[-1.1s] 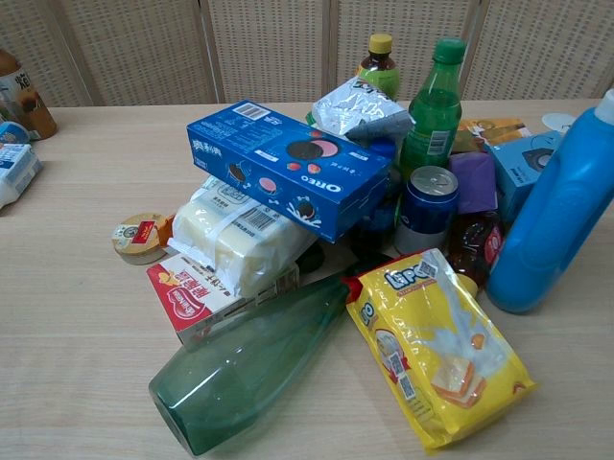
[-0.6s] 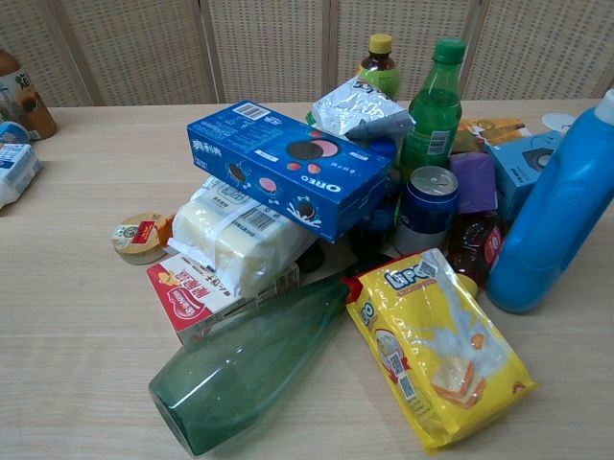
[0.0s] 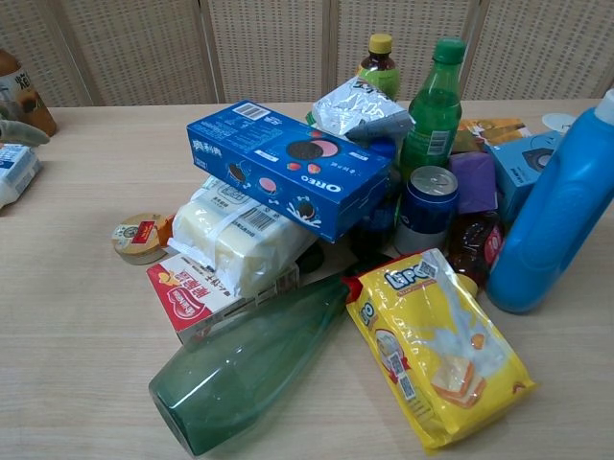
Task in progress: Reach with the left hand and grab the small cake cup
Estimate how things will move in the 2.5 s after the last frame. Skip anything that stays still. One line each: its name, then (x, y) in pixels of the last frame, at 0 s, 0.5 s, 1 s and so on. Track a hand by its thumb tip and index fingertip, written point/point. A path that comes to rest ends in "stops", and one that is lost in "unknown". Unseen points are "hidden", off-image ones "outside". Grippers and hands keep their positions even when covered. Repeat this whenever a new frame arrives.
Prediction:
small round cake cup: (140, 239) (140, 239) (140, 239) (141, 239) (130, 217) (99, 151)
left robot hand: (0, 213)/(48, 140) (85, 255)/(127, 177) (112, 272)/(152, 194) (126, 275)/(160, 206) (120, 249)/(149, 189) (91, 183)/(120, 120)

